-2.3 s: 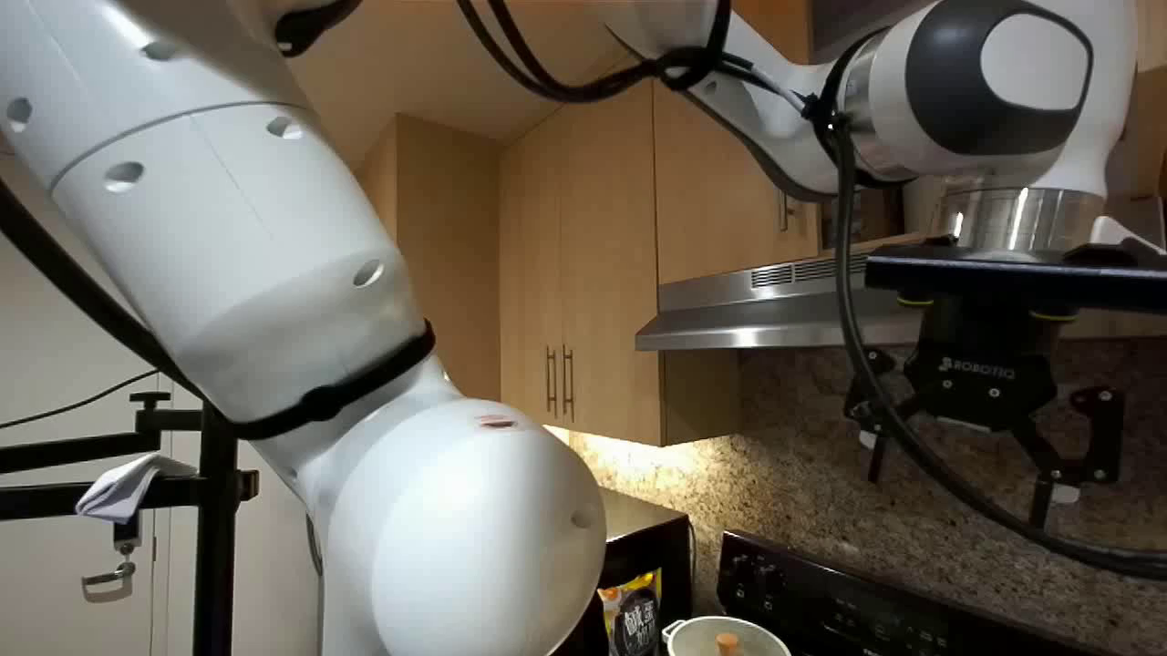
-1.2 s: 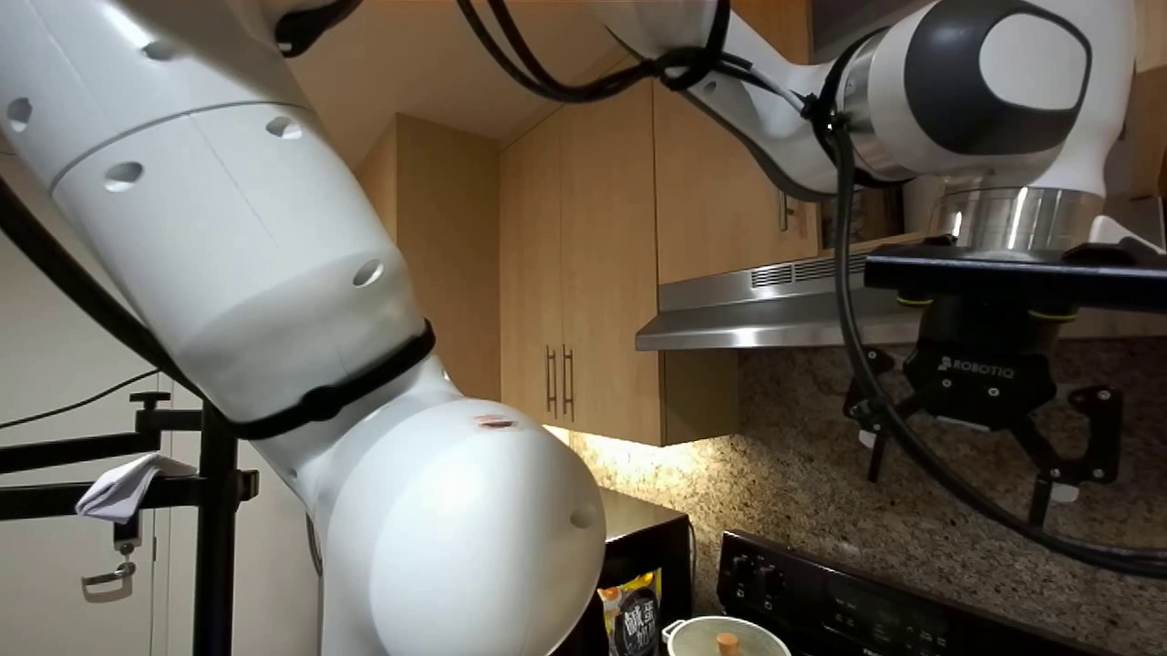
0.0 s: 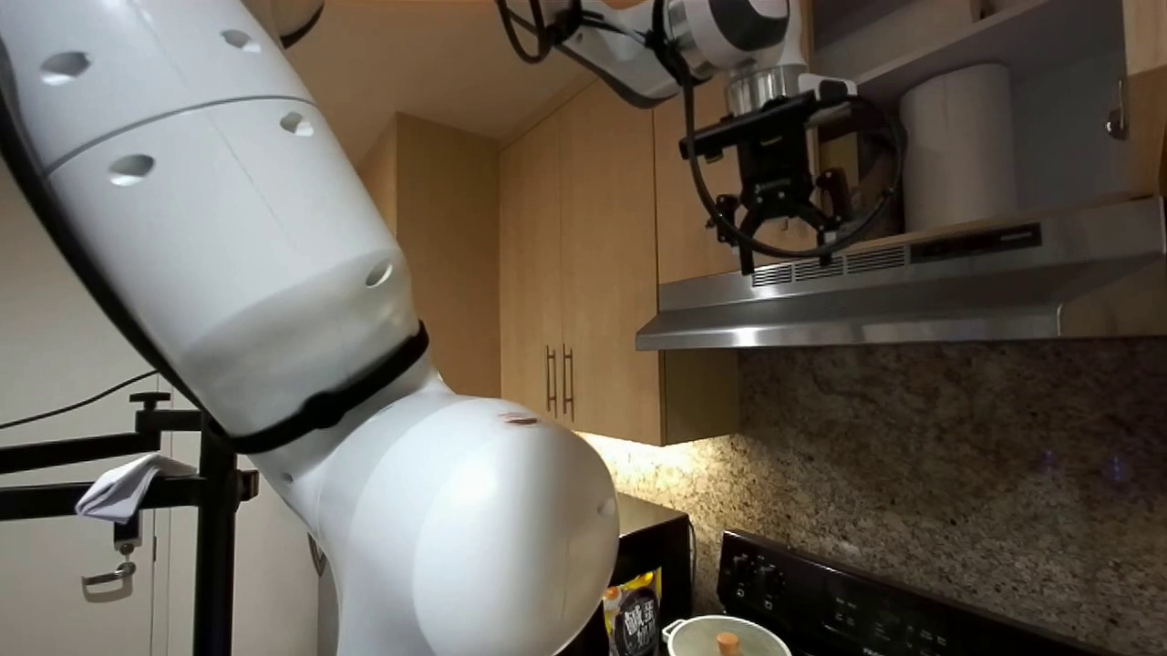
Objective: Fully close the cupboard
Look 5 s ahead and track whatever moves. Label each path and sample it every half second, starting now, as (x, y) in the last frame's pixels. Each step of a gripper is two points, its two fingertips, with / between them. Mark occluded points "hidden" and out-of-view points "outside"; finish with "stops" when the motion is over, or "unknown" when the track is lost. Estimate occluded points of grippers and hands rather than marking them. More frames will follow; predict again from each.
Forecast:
wooden cupboard door: (1151, 64) (1151, 64) (1151, 64) (1151, 64) (1151, 64) (1151, 64) (1151, 64) (1151, 64) (1099, 65) (1043, 65) (1018, 71)
gripper: (824, 268)/(753, 276) (789, 190)/(732, 208) (807, 78)/(755, 123) outside outside outside outside outside outside outside outside/(877, 25)

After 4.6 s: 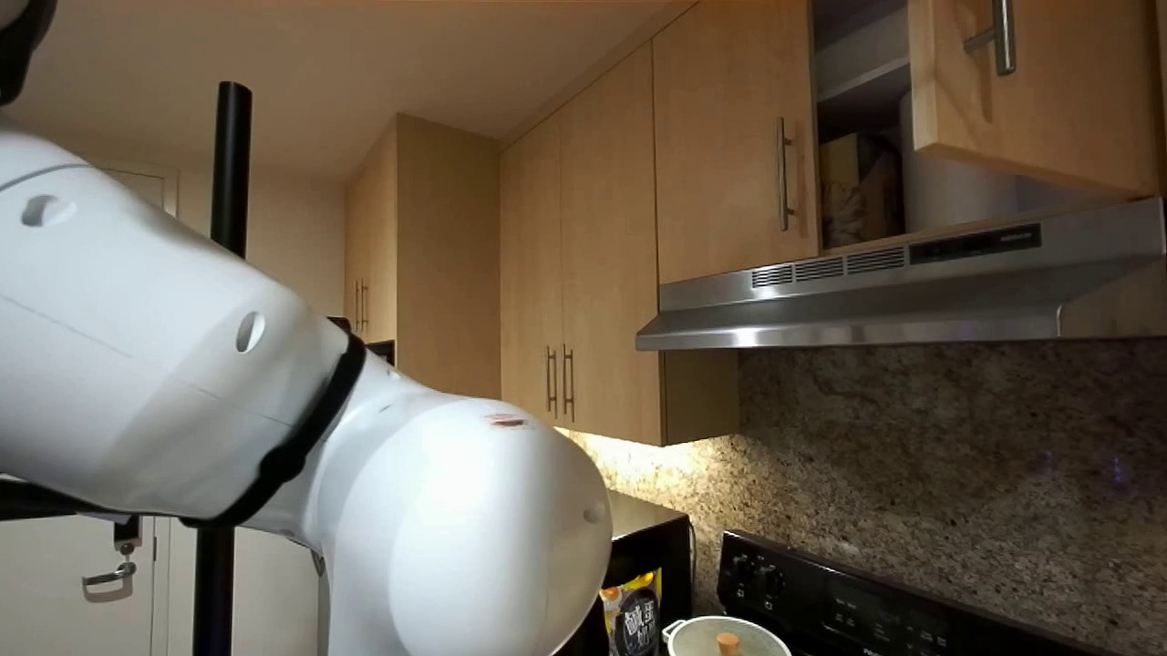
wooden cupboard door: (1032, 66) (1014, 72) (996, 78) (978, 85) (969, 96) (974, 102) (979, 104) stops
gripper: outside outside/(867, 33) outside/(829, 64) (879, 30)/(807, 90) (845, 101)/(790, 136) (845, 114)/(798, 146) (850, 119)/(803, 149) (851, 143)/(804, 168) (860, 169)/(811, 190) (862, 178)/(806, 204) (852, 173)/(779, 205)

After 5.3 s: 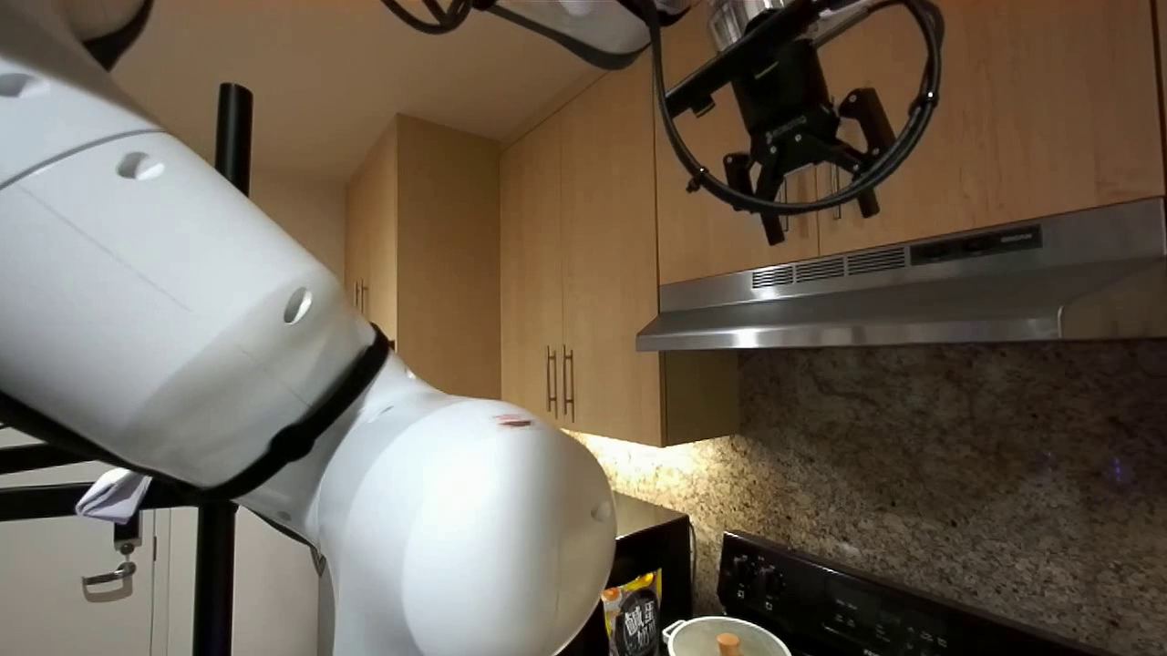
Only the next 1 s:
gripper: (868, 213)/(783, 240) (897, 330)/(803, 338) (921, 392)/(829, 392)

